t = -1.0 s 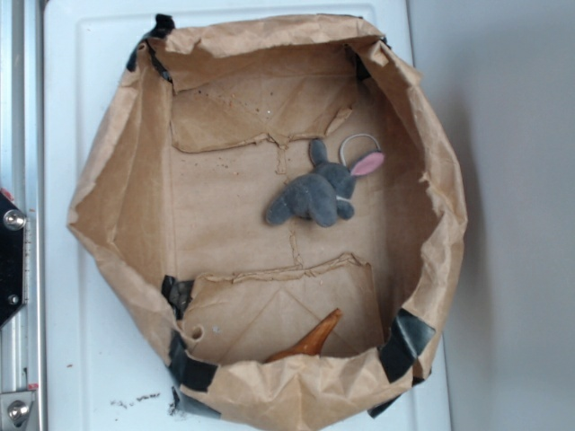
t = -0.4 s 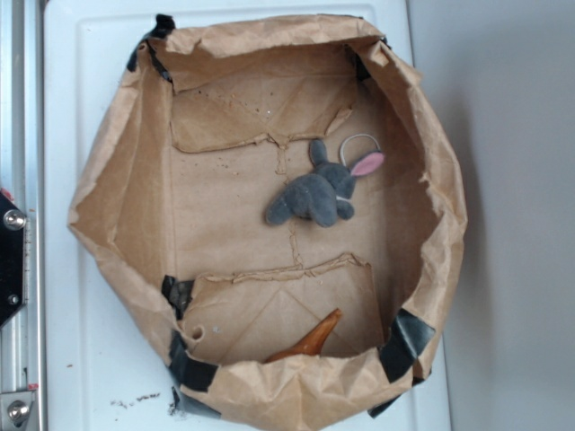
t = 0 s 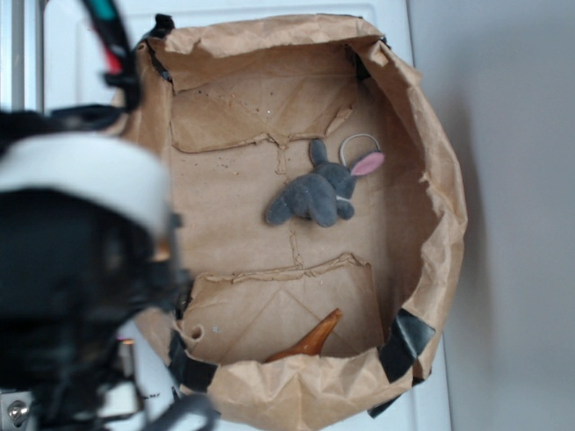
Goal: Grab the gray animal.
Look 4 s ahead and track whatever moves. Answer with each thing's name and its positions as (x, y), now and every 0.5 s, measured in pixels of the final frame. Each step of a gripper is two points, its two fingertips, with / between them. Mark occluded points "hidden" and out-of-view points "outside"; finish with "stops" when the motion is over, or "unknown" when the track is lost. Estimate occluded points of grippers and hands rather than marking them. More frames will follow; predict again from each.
gray plush rabbit: (320, 189) (320, 189) (320, 189) (320, 189) (320, 189) (320, 189) hidden hidden (259, 176)
black robot gripper: (112, 395)/(121, 283) (237, 304)/(252, 202) (263, 259)/(270, 157) (271, 255)/(277, 156) (310, 231)/(316, 148) (313, 232)/(317, 157) (315, 231)/(318, 166) (297, 215)/(303, 179) (230, 206)/(243, 163)

